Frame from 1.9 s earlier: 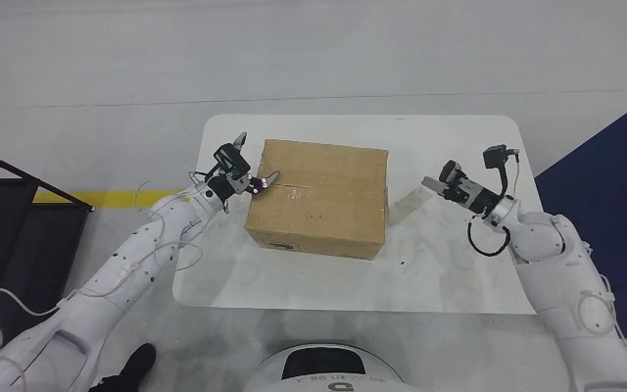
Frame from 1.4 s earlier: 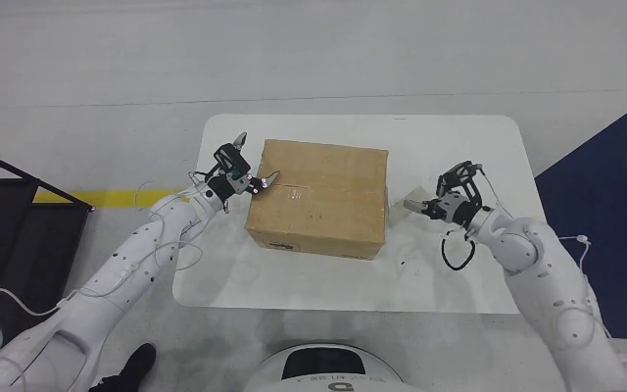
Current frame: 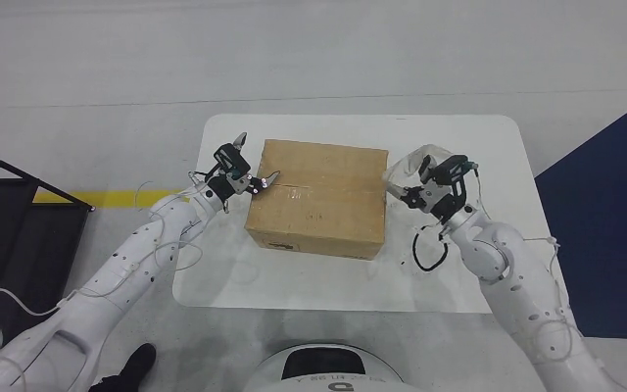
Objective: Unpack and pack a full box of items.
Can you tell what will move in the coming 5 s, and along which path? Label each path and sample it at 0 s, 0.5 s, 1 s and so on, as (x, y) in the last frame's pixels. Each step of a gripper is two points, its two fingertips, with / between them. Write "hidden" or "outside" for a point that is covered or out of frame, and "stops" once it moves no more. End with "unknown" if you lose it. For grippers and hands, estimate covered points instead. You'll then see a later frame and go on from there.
clear tape strip: (409, 166) (361, 177) (332, 183) (334, 183) (332, 184) (326, 184) (322, 183) stops
robot's left gripper: (244, 133)/(281, 177) (244, 133)/(281, 177) (243, 133)/(281, 177) (243, 133)/(281, 177) (243, 133)/(281, 177) (243, 133)/(281, 177) (244, 133)/(281, 177) (244, 133)/(281, 177) (244, 133)/(281, 177) (216, 136)/(261, 180) (240, 131)/(281, 182)
robot's right gripper: (380, 186)/(419, 159) (348, 189)/(400, 160) (337, 202)/(382, 163) (387, 207)/(420, 172) (385, 200)/(389, 183) (363, 199)/(369, 190) (395, 203)/(388, 182) (379, 183)/(367, 185) (373, 176)/(361, 186) stops

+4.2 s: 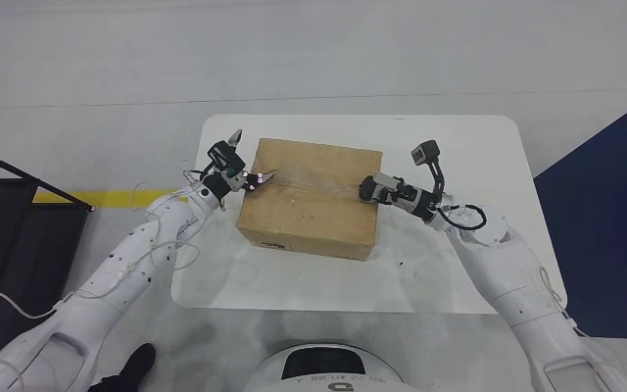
robot's left gripper: (238, 128)/(278, 172) (231, 144)/(273, 195) (250, 135)/(287, 185) (235, 121)/(280, 164) (163, 133)/(226, 161) (180, 146)/(224, 169) (197, 149)/(233, 178) (219, 152)/(209, 154) (225, 168)/(207, 151) (240, 168)/(232, 159) (241, 164)/(241, 164)

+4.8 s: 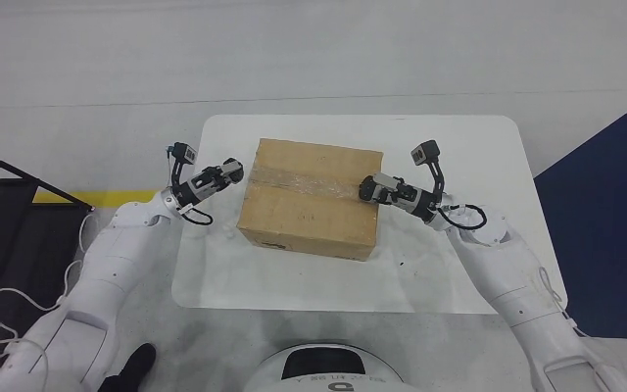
robot's left gripper: (242, 163)/(240, 161) (236, 166)/(236, 165) (237, 168)/(236, 168) (241, 169)/(241, 169) (244, 172)/(244, 172) stops
robot's right gripper: (373, 176)/(361, 186) (373, 176)/(361, 186) (373, 176)/(361, 186) (373, 176)/(361, 186) (373, 176)/(361, 186) (373, 176)/(361, 186) (367, 182)/(350, 190) (363, 177)/(349, 191) (344, 166)/(341, 189) (317, 160)/(323, 186) (293, 157)/(306, 186)

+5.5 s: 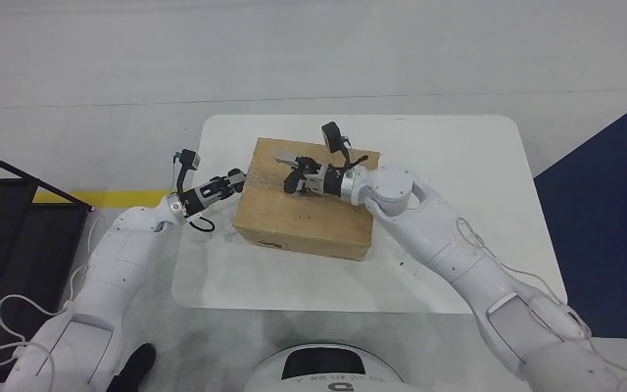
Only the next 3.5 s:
robot's left gripper: (247, 174)/(247, 174) (247, 174)/(247, 174) (247, 174)/(247, 174) (247, 174)/(247, 174) (247, 174)/(247, 173) (222, 173)/(213, 159) (195, 152)/(174, 144) (195, 152)/(174, 144)
robot's right gripper: (273, 153)/(290, 185) (249, 148)/(269, 180) (236, 147)/(258, 180) (218, 153)/(239, 182) (311, 154)/(291, 160) (375, 170)/(341, 163) (438, 179)/(393, 165) (438, 179)/(393, 165)

